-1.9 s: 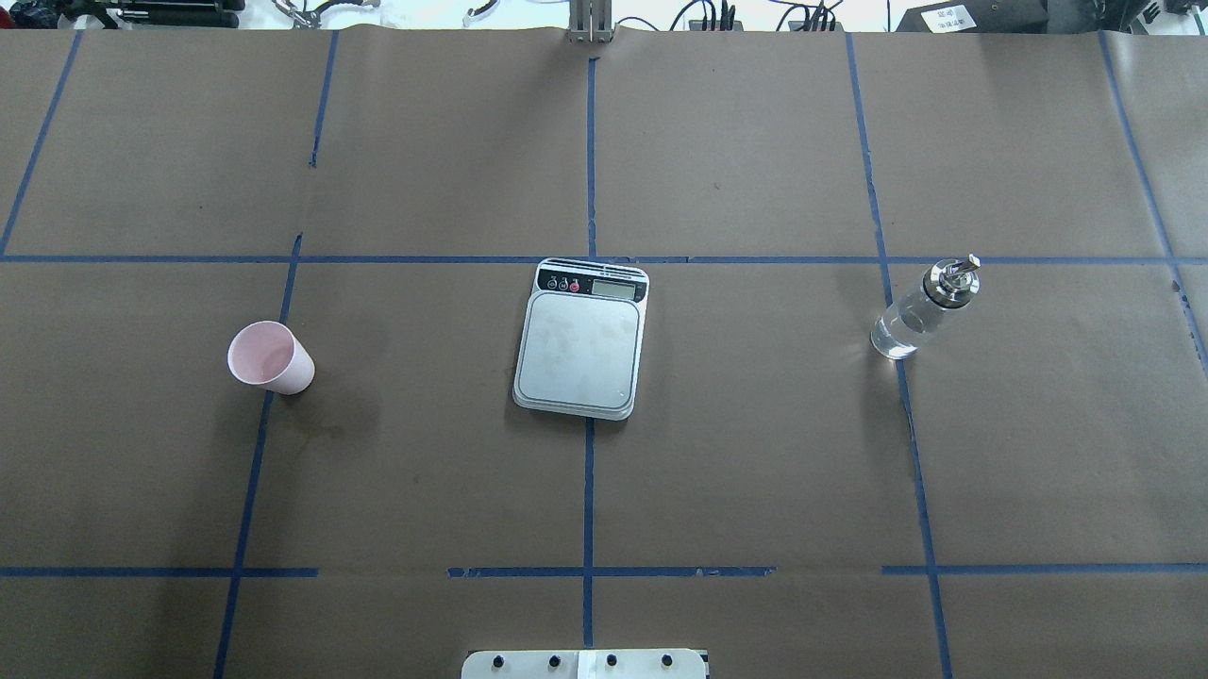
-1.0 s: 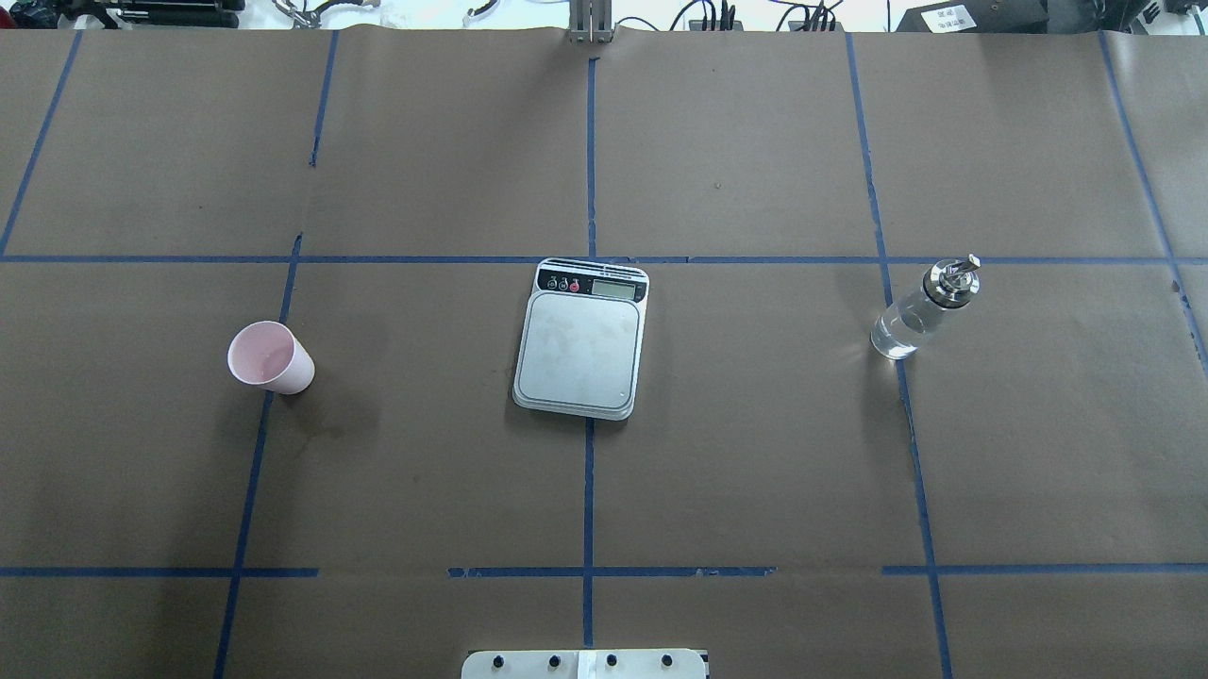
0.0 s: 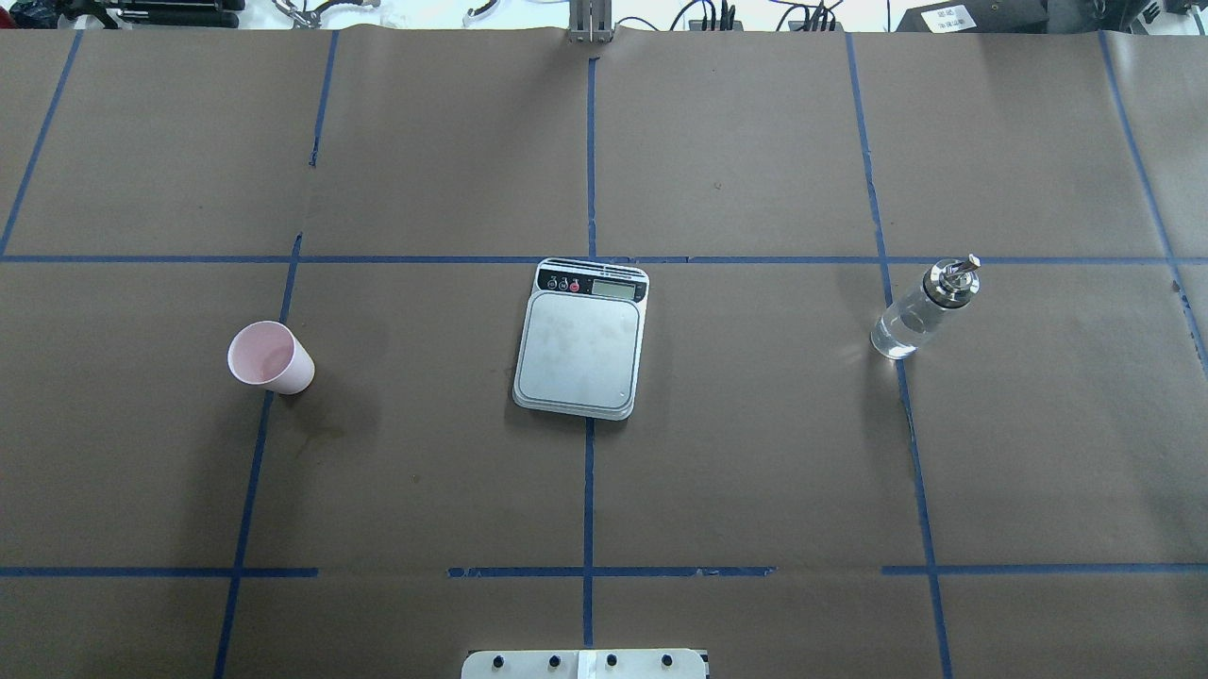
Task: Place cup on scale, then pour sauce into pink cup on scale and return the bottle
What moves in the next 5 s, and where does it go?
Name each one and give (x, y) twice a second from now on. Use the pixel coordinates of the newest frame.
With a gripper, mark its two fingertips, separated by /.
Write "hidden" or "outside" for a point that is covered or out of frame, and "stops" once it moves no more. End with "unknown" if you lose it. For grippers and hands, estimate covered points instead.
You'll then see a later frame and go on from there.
pink cup: (270, 356) (270, 356) (270, 356) (270, 356) (270, 356) (270, 356) (273, 356) (292, 354) (428, 331) (562, 316) (582, 324)
robot's left gripper: outside outside (123, 278)/(188, 284) (198, 344)/(242, 345) (201, 352)/(242, 352) (215, 356)/(244, 356) (231, 357)/(254, 357) (251, 353)/(253, 353) (390, 323)/(392, 323) (538, 308)/(540, 308) (553, 314)/(555, 314)

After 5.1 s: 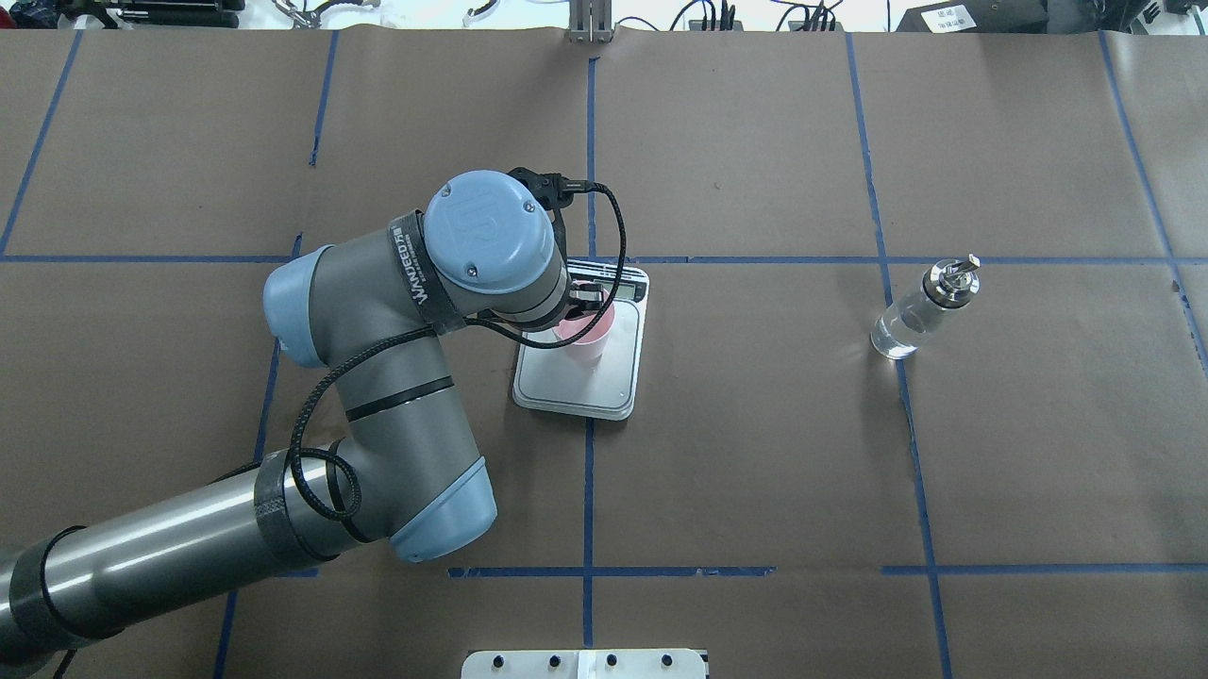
robot's left gripper: (553, 316)/(555, 316) (544, 319)/(561, 319) (485, 314)/(559, 315) (319, 249)/(403, 276) outside/(62, 168) outside outside outside stops
robot's right gripper: outside outside outside outside (1089, 285)/(1154, 289) (969, 324)/(1047, 328) (895, 373)/(977, 373) (904, 362)/(979, 361) (911, 362)/(981, 360) (899, 354)/(968, 352) (892, 341)/(962, 336)

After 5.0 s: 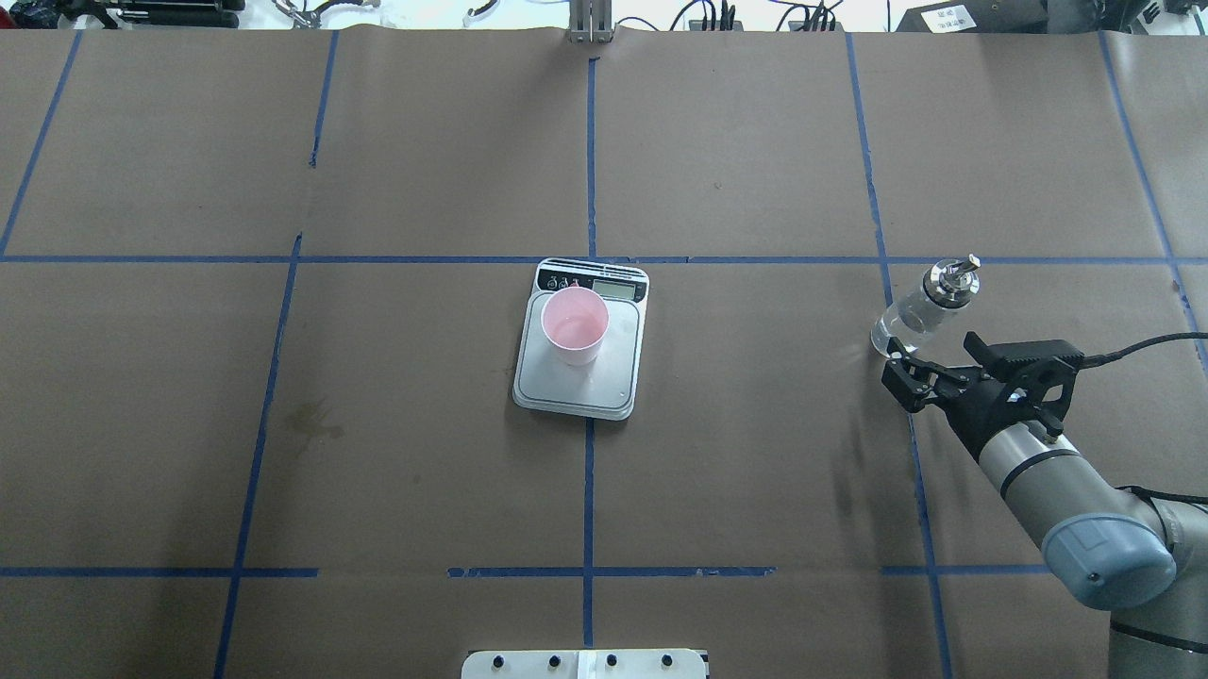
clear glass bottle with metal spout: (923, 309) (923, 309) (923, 309) (923, 309) (924, 307) (920, 303) (887, 277) (845, 245) (802, 213) (777, 229) (743, 249)
robot's right gripper: (892, 342)/(962, 337) (897, 323)/(969, 318) (900, 308)/(974, 303) (892, 289)/(965, 284) (892, 281)/(965, 278) (894, 271)/(945, 269) (876, 244)/(931, 238) (818, 215)/(876, 196) (758, 199)/(810, 167) (716, 228)/(751, 192) (706, 241)/(725, 209)

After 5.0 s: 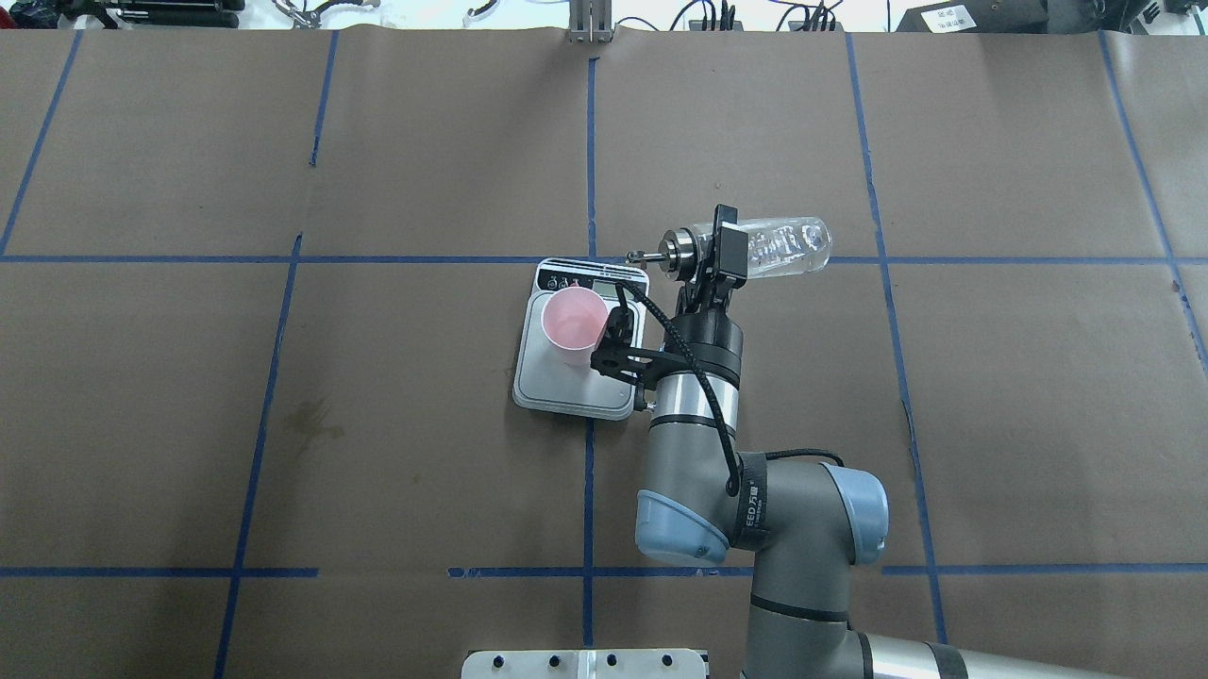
clear glass bottle with metal spout: (744, 249) (737, 249) (735, 252) (729, 253) (729, 254) (729, 255) (729, 255) (729, 255) (728, 257) (721, 264) (707, 275)
robot's right gripper: (705, 241)/(726, 208) (702, 245)/(712, 213) (700, 247)/(704, 217) (694, 248)/(694, 219) (695, 250)/(694, 222) (696, 251)/(693, 223) (695, 251)/(692, 223) (695, 251)/(692, 223) (694, 251)/(692, 224) (683, 258)/(688, 230) (669, 265)/(692, 235)

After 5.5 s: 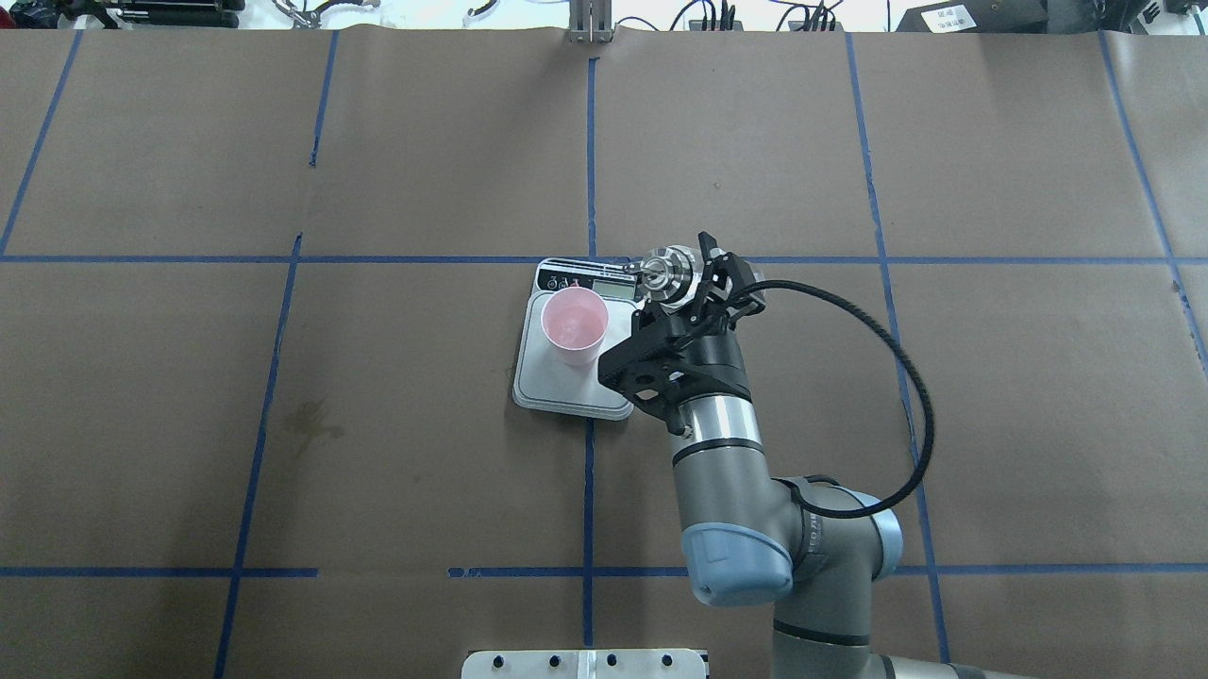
clear glass bottle with metal spout: (693, 287) (739, 287) (798, 276) (862, 284) (901, 295) (904, 305) (899, 318) stops
robot's right gripper: (659, 266)/(704, 236) (701, 256)/(758, 231) (759, 246)/(815, 234) (851, 257)/(907, 255) (880, 266)/(935, 266) (876, 279)/(930, 278) (871, 289)/(925, 288) stops

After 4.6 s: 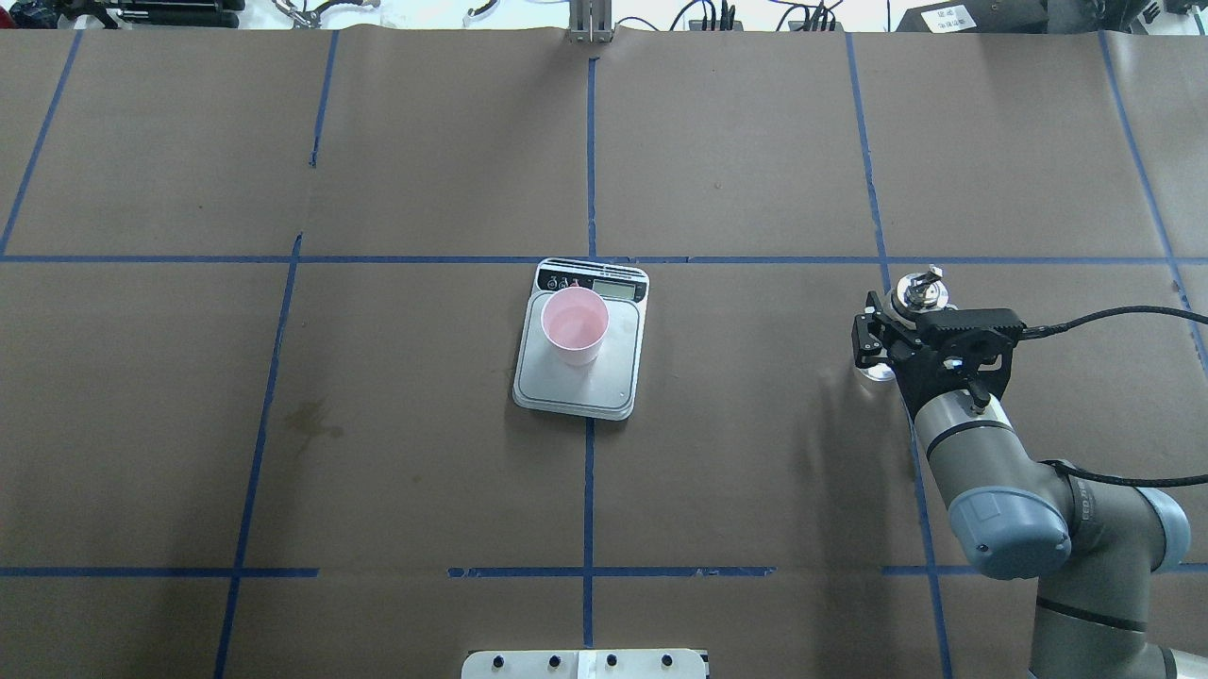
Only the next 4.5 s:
robot's right gripper: (872, 297)/(925, 295) (872, 297)/(925, 295) (870, 297)/(928, 296) (862, 300)/(938, 299) (874, 321)/(949, 318) (872, 352)/(947, 348) (931, 380)/(1006, 373) (988, 359)/(1067, 347) (1099, 297)/(1184, 280) outside

